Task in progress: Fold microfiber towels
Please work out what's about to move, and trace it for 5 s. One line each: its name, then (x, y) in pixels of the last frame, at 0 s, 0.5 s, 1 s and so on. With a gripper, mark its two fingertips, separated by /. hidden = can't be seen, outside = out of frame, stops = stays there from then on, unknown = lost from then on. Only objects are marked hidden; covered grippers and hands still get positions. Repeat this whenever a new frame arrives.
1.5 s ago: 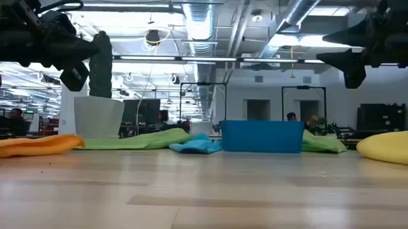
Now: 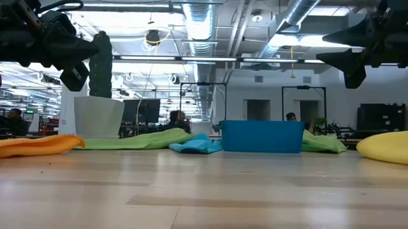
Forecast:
robot's left gripper: (99, 49)/(98, 48) (99, 49)/(98, 48) (100, 51)/(100, 50) (105, 53)/(104, 52) (111, 57)/(111, 56) (112, 59)/(112, 58) (108, 24)/(107, 20) outside (106, 14)/(104, 4) (107, 16)/(105, 6) (107, 18)/(105, 8)
robot's right gripper: (321, 42)/(315, 59) (321, 42)/(315, 59) (321, 42)/(315, 59) (321, 42)/(315, 59) (321, 33)/(315, 54) (321, 28)/(316, 52) outside/(314, 24) (327, 51)/(336, 64) (387, 114)/(391, 109) (379, 125)/(391, 121) (376, 140)/(395, 136)

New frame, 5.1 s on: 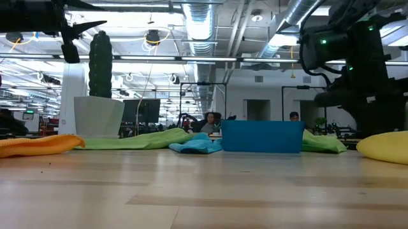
yellow microfiber towel: (400, 148) (400, 148) (400, 148) (400, 148) (401, 148) (399, 148) (393, 148) (388, 148) (386, 148) (372, 149) (288, 135)
robot's left gripper: (108, 19)/(106, 9) (108, 22)/(106, 12) (109, 28)/(108, 19) (109, 30)/(108, 20) (109, 32)/(108, 22) (109, 38)/(109, 29) (111, 41)/(111, 32) (111, 43)/(111, 34) (111, 45)/(111, 37) (112, 45)/(112, 36) (127, 29)/(126, 19)
robot's right gripper: (373, 141)/(392, 137) (382, 152)/(402, 149) (364, 156)/(374, 155) (357, 134)/(364, 133) (367, 155)/(401, 150) (307, 152)/(310, 153) (250, 126)/(253, 127) (334, 133)/(358, 127) (339, 162)/(360, 160) (303, 150)/(304, 151) (204, 55)/(205, 56)

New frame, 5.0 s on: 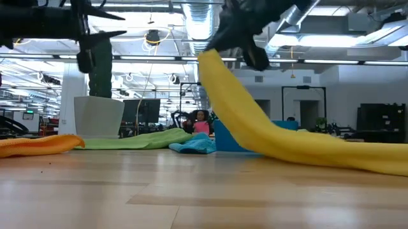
yellow microfiber towel: (288, 135) (262, 119) (235, 102) (209, 86) (206, 86) (203, 86) (201, 86) (202, 86) (203, 86) (197, 77) (191, 67)
robot's left gripper: (127, 29)/(126, 19) (155, 18)/(155, 9) (172, 14)/(171, 5) (168, 25)/(163, 7) (159, 37)/(151, 19) (154, 51)/(144, 36) (147, 56)/(134, 38) (143, 66)/(131, 51) (143, 74)/(132, 62) (141, 72)/(140, 71) (133, 51)/(133, 51)
robot's right gripper: (204, 55)/(205, 56) (191, 3)/(192, 4) outside outside outside outside outside outside outside outside outside

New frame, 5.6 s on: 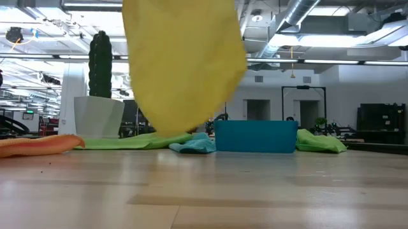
yellow microfiber towel: (183, 54) (188, 74) (181, 78) (159, 79) (169, 143) (166, 164) (160, 162) (156, 160) (163, 147) (194, 84) (203, 76)
robot's left gripper: outside (131, 1)/(131, 1) (103, 5)/(103, 5) (9, 29)/(9, 29) outside outside (15, 113)/(15, 113) (18, 112)/(18, 112) outside (122, 7)/(122, 7) (153, 2)/(153, 2)
robot's right gripper: outside outside (230, 1)/(230, 3) (281, 13)/(278, 22) outside/(246, 35) outside/(231, 41) (322, 175)/(218, 159) outside (328, 75)/(326, 77) (261, 5)/(261, 6) outside

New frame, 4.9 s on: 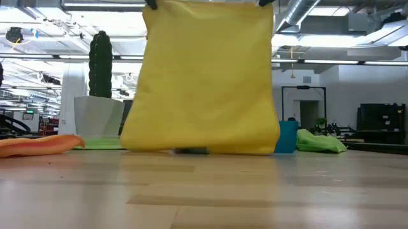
yellow microfiber towel: (204, 79) (198, 67) (201, 73) (204, 95) (205, 120) (207, 145) (202, 158) (196, 160) (196, 163) (198, 166) (199, 167)
robot's left gripper: (155, 8)/(155, 8) outside outside outside (17, 67)/(17, 67) (76, 95)/(76, 95) (89, 115)/(89, 115) (79, 116)/(79, 116) (82, 114)/(81, 114) (95, 93)/(82, 100) outside
robot's right gripper: (260, 6)/(260, 6) outside outside outside (326, 73)/(326, 73) (314, 106)/(314, 106) (301, 128)/(301, 128) (296, 138)/(295, 137) (284, 138)/(283, 137) (274, 118)/(273, 116) (276, 19)/(275, 34)

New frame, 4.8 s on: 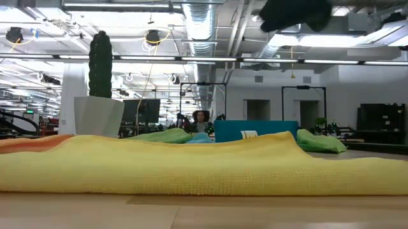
yellow microfiber towel: (199, 167) (199, 167) (199, 167) (199, 167) (199, 168) (199, 167) (199, 166) (200, 167) (206, 166) stops
robot's left gripper: (113, 1)/outside (60, 46)/(60, 45) outside (41, 81)/(41, 81) (99, 122)/(99, 122) (106, 146)/(106, 146) (121, 84)/(121, 84) (105, 150)/(105, 150) (120, 159)/(120, 159) (144, 110)/(144, 110) (99, 80)/(99, 80)
robot's right gripper: (259, 26)/(261, 36) (306, 104)/(306, 105) (342, 198)/(341, 198) (299, 87)/(299, 89) (274, 154)/(275, 154) (272, 164)/(273, 163) (274, 142)/(275, 142) (273, 141)/(275, 141) (289, 158)/(290, 158) (281, 102)/(281, 103) (304, 112)/(304, 114)

